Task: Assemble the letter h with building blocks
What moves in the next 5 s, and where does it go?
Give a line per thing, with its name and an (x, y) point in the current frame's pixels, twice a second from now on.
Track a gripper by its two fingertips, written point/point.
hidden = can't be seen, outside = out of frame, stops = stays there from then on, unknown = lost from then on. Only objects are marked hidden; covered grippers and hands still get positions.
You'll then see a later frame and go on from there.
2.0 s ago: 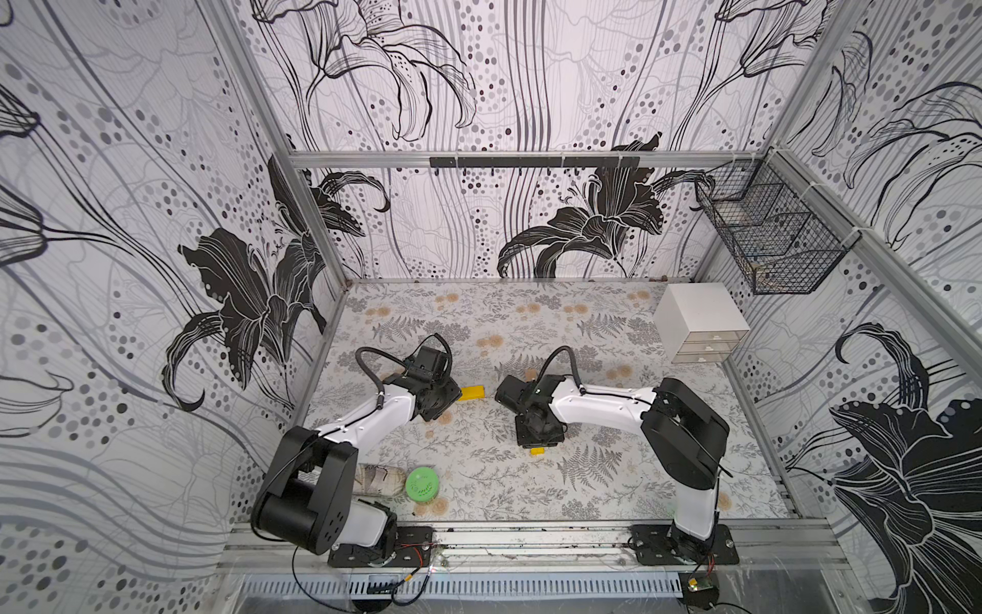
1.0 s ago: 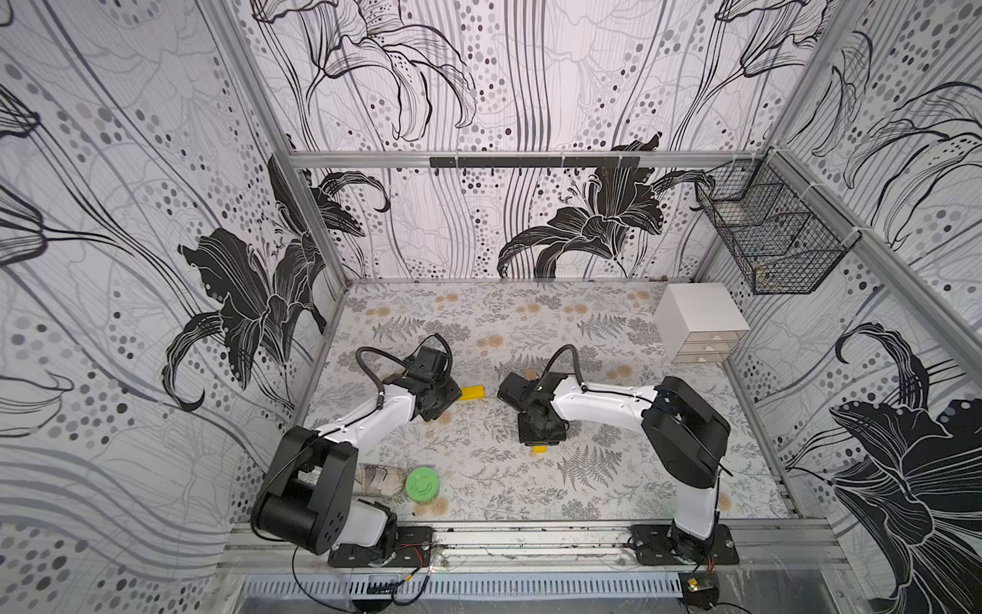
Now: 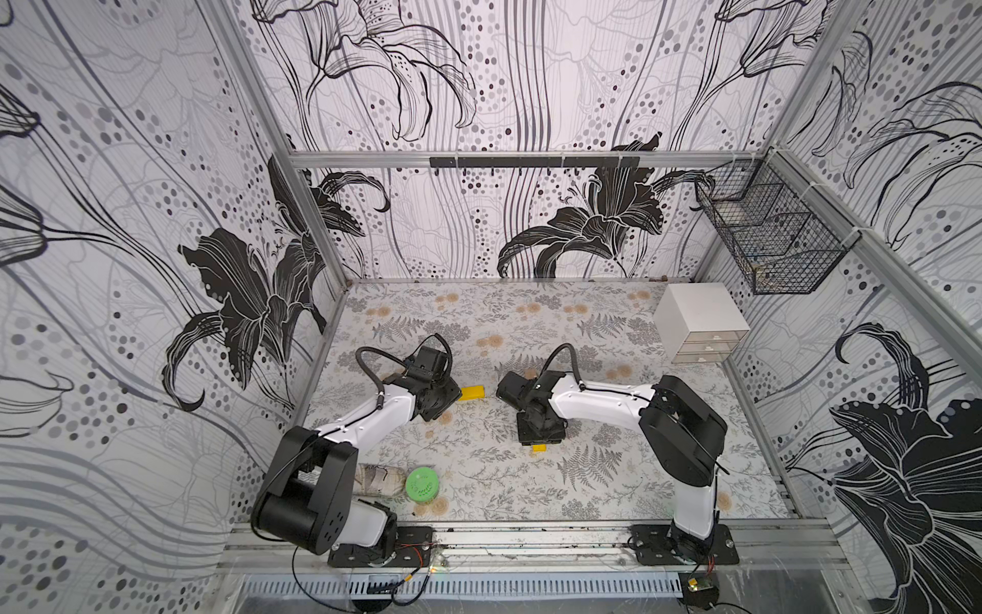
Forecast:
yellow rectangular block: (466, 393) (466, 393) (466, 393) (468, 394) (471, 396) (478, 402) (504, 414) (586, 436) stops
robot's left gripper: (444, 403)/(456, 391) (444, 403)/(456, 391) (436, 398)/(450, 385) (407, 415)/(419, 397) (406, 412)/(419, 394) (407, 412)/(420, 394) (411, 411)/(424, 395) (447, 403)/(461, 391) (461, 405)/(473, 396) stops
robot's right gripper: (530, 441)/(546, 440) (527, 441)/(551, 439) (511, 404)/(542, 392) (466, 406)/(486, 385) (452, 406)/(468, 385) (464, 407)/(473, 396) (481, 402)/(490, 396) (578, 430)/(589, 429) (576, 448)/(587, 447) (566, 441)/(582, 440) (566, 444)/(587, 444)

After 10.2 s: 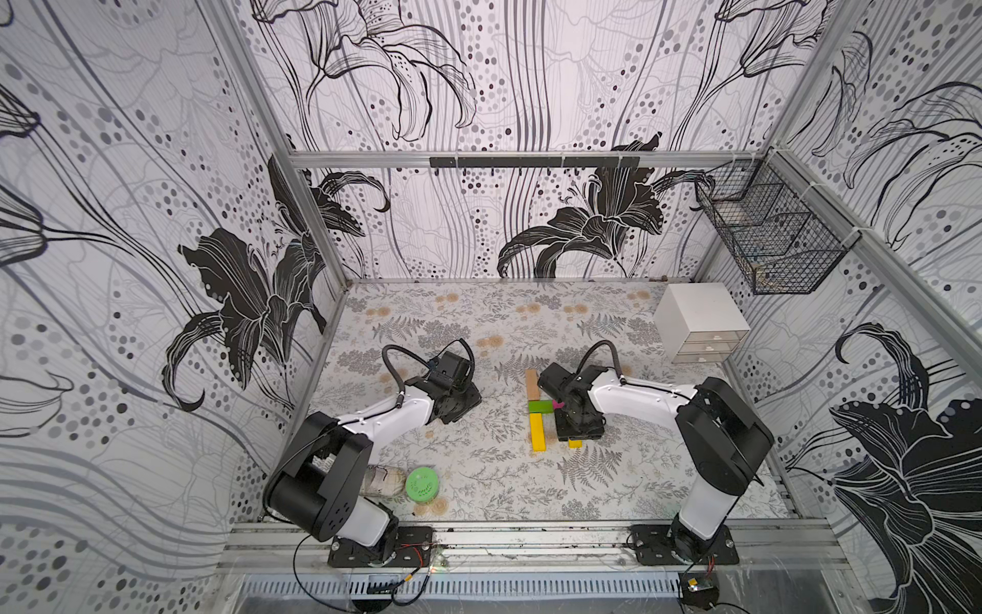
robot's left gripper: (465, 406)/(477, 396) (465, 405)/(477, 396) (465, 405)/(477, 396) (465, 405)/(477, 396) (465, 404)/(477, 395) (467, 399)/(479, 390) (467, 400)/(479, 391) (467, 400)/(479, 391) (466, 400)/(478, 391) (466, 400)/(478, 391) (459, 345)/(487, 332)
robot's right gripper: (565, 438)/(585, 436) (567, 437)/(584, 436) (567, 437)/(584, 436) (565, 433)/(592, 431) (563, 427)/(592, 424) (561, 428)/(591, 426) (560, 432)/(589, 428) (562, 434)/(586, 431) (565, 432)/(586, 430) (562, 428)/(588, 425) (592, 365)/(627, 365)

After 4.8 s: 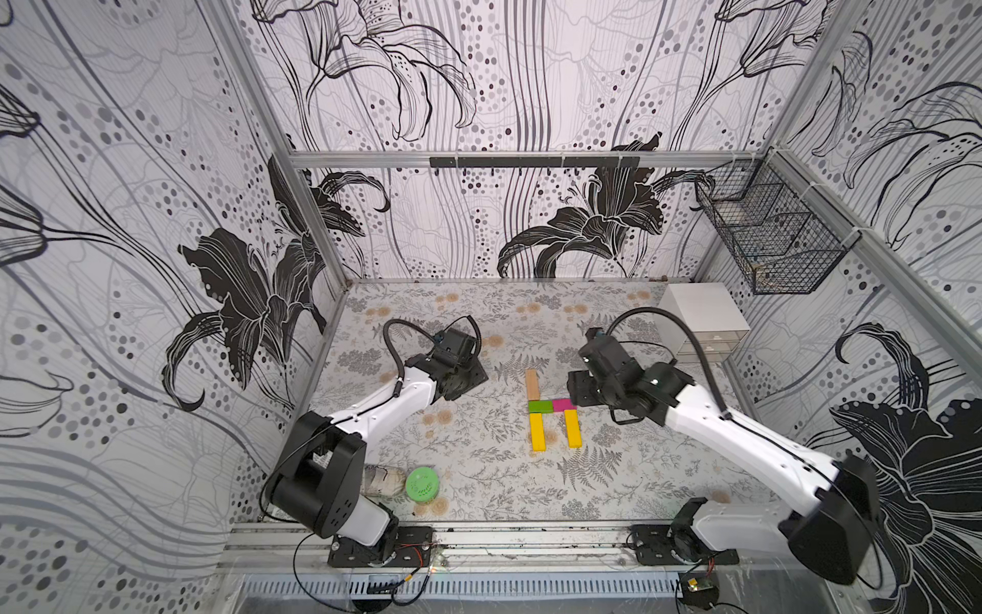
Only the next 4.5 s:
robot's left gripper: (464, 383)/(482, 371) (399, 319)/(439, 305) (351, 364)/(388, 346) (370, 368)/(409, 359) (358, 363)/(396, 353) stops
robot's right gripper: (568, 386)/(597, 383) (627, 361)/(674, 369) (680, 380)/(720, 397) (626, 368)/(664, 369) stops

